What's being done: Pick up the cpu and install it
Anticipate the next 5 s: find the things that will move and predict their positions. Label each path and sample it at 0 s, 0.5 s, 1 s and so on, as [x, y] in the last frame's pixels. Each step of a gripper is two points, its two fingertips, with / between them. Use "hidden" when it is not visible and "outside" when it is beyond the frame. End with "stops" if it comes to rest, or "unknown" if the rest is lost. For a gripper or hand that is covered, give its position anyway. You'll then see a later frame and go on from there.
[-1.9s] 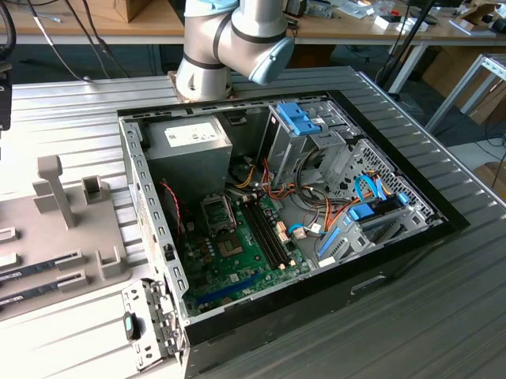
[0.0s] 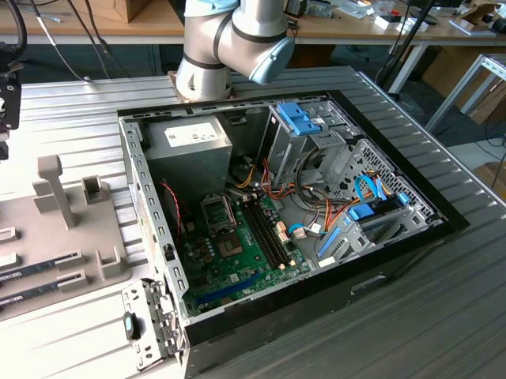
gripper: outside [0, 153]/outside [2, 153]/outside [4, 152]/outside [6, 152]/outside [8, 152]/outside [9, 152]/outside [11, 152]/outside [13, 151]/outside stops

